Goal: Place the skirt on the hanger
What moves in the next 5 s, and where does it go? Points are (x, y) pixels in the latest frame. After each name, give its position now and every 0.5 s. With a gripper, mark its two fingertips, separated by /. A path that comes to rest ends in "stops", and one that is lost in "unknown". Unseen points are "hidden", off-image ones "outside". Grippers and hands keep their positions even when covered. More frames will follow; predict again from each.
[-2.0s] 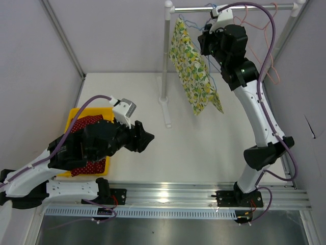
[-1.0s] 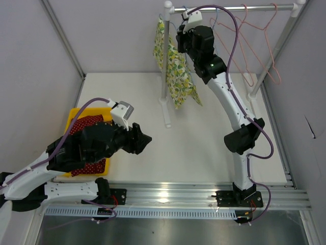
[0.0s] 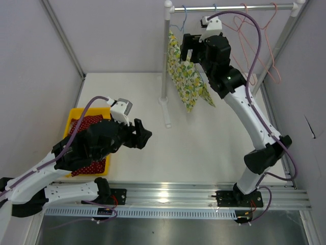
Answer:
lemon-print skirt: (187, 74) (180, 72) stops
red polka-dot skirt: (88, 145) (88, 145) (88, 145) (88, 145) (92, 141) (99, 135) (122, 139) (145, 145) (153, 148) (152, 150) (157, 148)
robot's left gripper: (136, 127)/(151, 132) (112, 121)/(128, 117) (94, 135)/(106, 128) (93, 141)/(102, 134) (98, 132)/(98, 132) (109, 104)/(109, 104) (157, 108)/(157, 108) (180, 122)/(180, 122) (157, 155)/(157, 155) (153, 160)/(153, 160) (154, 161)/(154, 161)
robot's right gripper: (181, 46)/(201, 45) (196, 80)/(215, 80) (187, 118)/(204, 116) (187, 121)/(204, 119) (187, 123)/(203, 121) (186, 120)/(202, 119) (187, 118)/(204, 116) (190, 121)/(207, 120) (188, 140)/(203, 139) (176, 141)/(187, 142) (183, 143)/(183, 143)

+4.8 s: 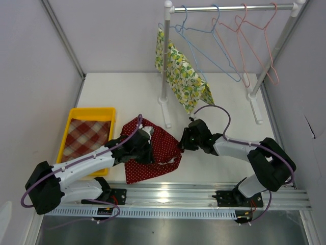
red polka-dot skirt: (152, 150) (166, 146) (182, 142) (178, 137) (172, 135) (171, 135) (171, 135) (170, 135) (173, 133) (175, 132) (174, 136)
robot's left gripper: (153, 161)/(153, 161) (164, 154)/(165, 154) (176, 141)/(182, 143) (180, 158)/(189, 164) (187, 153)/(199, 158) (187, 153)/(199, 157) (190, 156)/(200, 159) (195, 157)/(196, 157) (185, 157)/(185, 157) (150, 135)/(150, 135) (129, 129)/(129, 129)
robot's right gripper: (178, 146)/(182, 146) (190, 127)/(190, 127) (197, 106)/(197, 106) (181, 97)/(181, 97) (173, 101)/(173, 101) (170, 99)/(170, 99) (170, 100)/(170, 100) (170, 99)/(170, 99) (177, 96)/(177, 96) (204, 85)/(204, 85) (225, 96)/(225, 96)

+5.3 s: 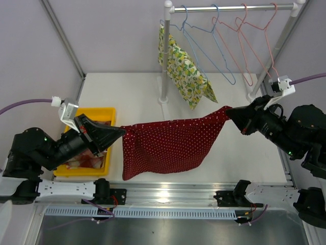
red polka-dot skirt: (170, 143) (173, 143) (182, 147) (176, 149) (172, 147) (173, 140) (173, 139) (181, 141) (188, 146) (191, 157) (188, 152)
robot's left gripper: (125, 129)/(125, 129) (133, 131)/(133, 131) (140, 141)/(140, 141) (133, 120)/(133, 120) (141, 117)/(141, 117) (147, 105)/(147, 105) (146, 102)/(146, 102) (149, 116)/(149, 116) (143, 137)/(143, 137) (142, 127)/(142, 127) (150, 109)/(150, 109)
robot's right gripper: (227, 109)/(227, 109) (228, 116)/(228, 116) (243, 115)/(243, 115) (213, 121)/(213, 121) (207, 122)/(207, 122) (212, 112)/(212, 112) (213, 112)/(213, 112) (222, 110)/(222, 110) (244, 123)/(244, 123) (249, 127)/(249, 127) (224, 120)/(224, 120)

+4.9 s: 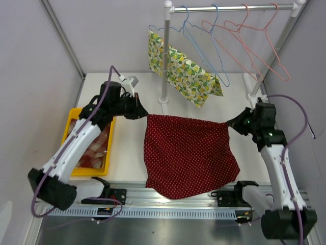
red polka-dot skirt: (189, 155) (186, 145) (185, 152) stops
blue wire hanger: (210, 46) (211, 46) (211, 45) (211, 46) (211, 46) (211, 46) (213, 41) (216, 41) (216, 45) stops
robot's left gripper: (147, 114)/(147, 114) (152, 103)/(152, 103) (150, 128)/(150, 128) (145, 144)/(151, 144) (146, 128)/(153, 129) (146, 129)/(153, 130) (145, 130)/(152, 131) stops
robot's right gripper: (229, 123)/(229, 123) (221, 113)/(221, 113) (220, 129)/(220, 129) (218, 142)/(225, 151) (229, 105)/(236, 111) (233, 51)/(242, 53) (202, 32)/(213, 32) (205, 30)/(214, 29) (209, 29)/(219, 28) (219, 17)/(232, 15) (209, 31)/(218, 30)

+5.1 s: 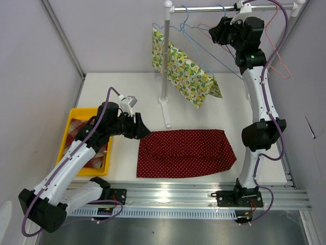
blue wire hanger: (216, 44) (215, 43) (224, 45) (240, 73) (225, 131) (191, 155) (180, 155) (179, 157) stops
robot's left gripper: (143, 131)/(150, 133) (143, 131)/(150, 133) (143, 131)/(150, 133) (145, 131)/(152, 133) (147, 125)/(154, 127) (152, 135)/(158, 137) (152, 149)/(159, 151) (149, 155)/(158, 156) (148, 156)/(157, 158) (147, 156)/(155, 158) (150, 155)/(154, 156)
robot's right gripper: (210, 31)/(217, 30) (215, 27)/(215, 27) (224, 24)/(224, 24) (241, 52)/(241, 52) (218, 115)/(218, 115) (179, 142)/(179, 142) (171, 143)/(171, 143) (171, 146)/(171, 146) stops

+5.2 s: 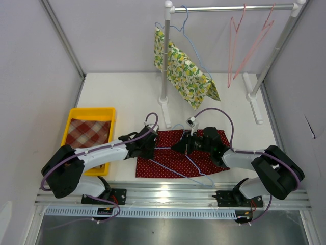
blue wire hanger: (179, 158) (180, 154) (183, 149) (183, 149) (182, 150) (184, 149) (186, 148) stops
robot's left gripper: (152, 155)/(152, 155) (153, 150)/(153, 150) (144, 146)/(144, 146) (136, 143)/(136, 143) (138, 143)/(146, 144) (167, 146)/(174, 150) (190, 158)/(197, 165) (197, 163)/(203, 171) (200, 164)/(202, 165) (199, 162)/(199, 162) (199, 165)/(199, 165)
robot's right gripper: (171, 148)/(171, 148) (173, 141)/(173, 141) (177, 136)/(177, 136) (179, 135)/(179, 135) (178, 137)/(178, 137) (182, 135)/(182, 135) (183, 135)/(183, 135) (185, 135)/(185, 135) (185, 135)/(185, 135) (185, 135)/(185, 135) (186, 131)/(186, 131)

